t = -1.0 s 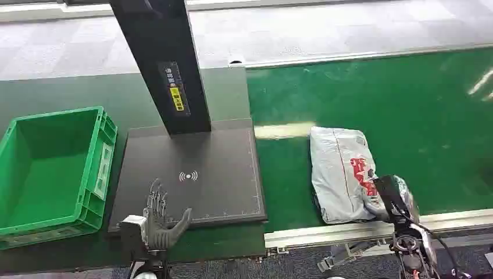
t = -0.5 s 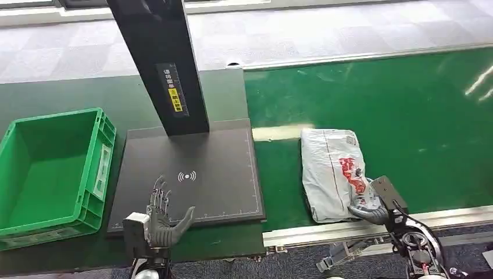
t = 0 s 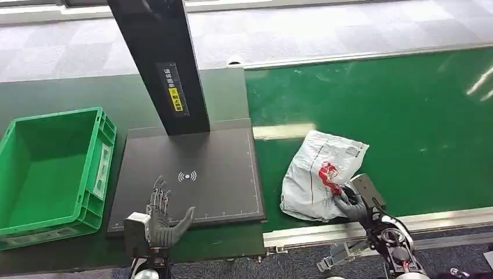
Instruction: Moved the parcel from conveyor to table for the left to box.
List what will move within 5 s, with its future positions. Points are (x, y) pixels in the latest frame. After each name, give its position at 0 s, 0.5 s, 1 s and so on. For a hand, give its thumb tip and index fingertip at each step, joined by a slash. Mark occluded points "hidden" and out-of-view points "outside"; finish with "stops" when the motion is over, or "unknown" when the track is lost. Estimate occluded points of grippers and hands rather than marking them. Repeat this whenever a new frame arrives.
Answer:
white plastic parcel with red print: (322, 176) (317, 163) (301, 159) (270, 168) (240, 177) (232, 184) (240, 191) (245, 193) (249, 192) (251, 187) (225, 156)
left robot hand: (193, 207)/(162, 176) (190, 206)/(157, 175) (190, 205)/(157, 173) (195, 202)/(163, 170) (200, 200)/(169, 167) (199, 198)/(167, 163) (193, 196)/(161, 160) (212, 196)/(192, 164) (248, 198)/(248, 173) (261, 200)/(260, 182) (214, 165)/(214, 154)
right robot hand: (336, 197)/(342, 185) (325, 165)/(334, 154) (305, 151)/(314, 140) (273, 161)/(276, 150) (242, 172)/(238, 159) (238, 180)/(241, 154) (254, 186)/(270, 139) (268, 190)/(289, 134) (279, 192)/(303, 137) (286, 192)/(311, 139) (293, 191)/(320, 141)

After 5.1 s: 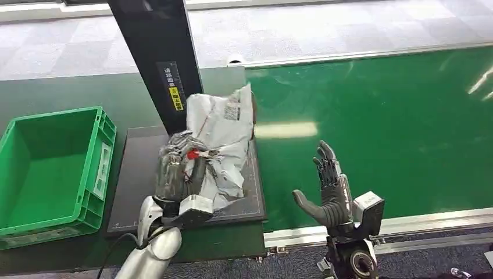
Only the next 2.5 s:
white plastic parcel with red print: (218, 148) (104, 100) (59, 133) (53, 151) stops
left robot hand: (202, 156)/(203, 146) (94, 101)/(89, 92) (53, 120)/(43, 110) (52, 141)/(39, 128) (102, 146)/(75, 126) (181, 196)/(158, 169)
right robot hand: (295, 191)/(322, 142) (300, 194)/(328, 145) (299, 190)/(327, 143) (296, 189)/(324, 142) (287, 194)/(312, 150) (269, 206)/(290, 165)

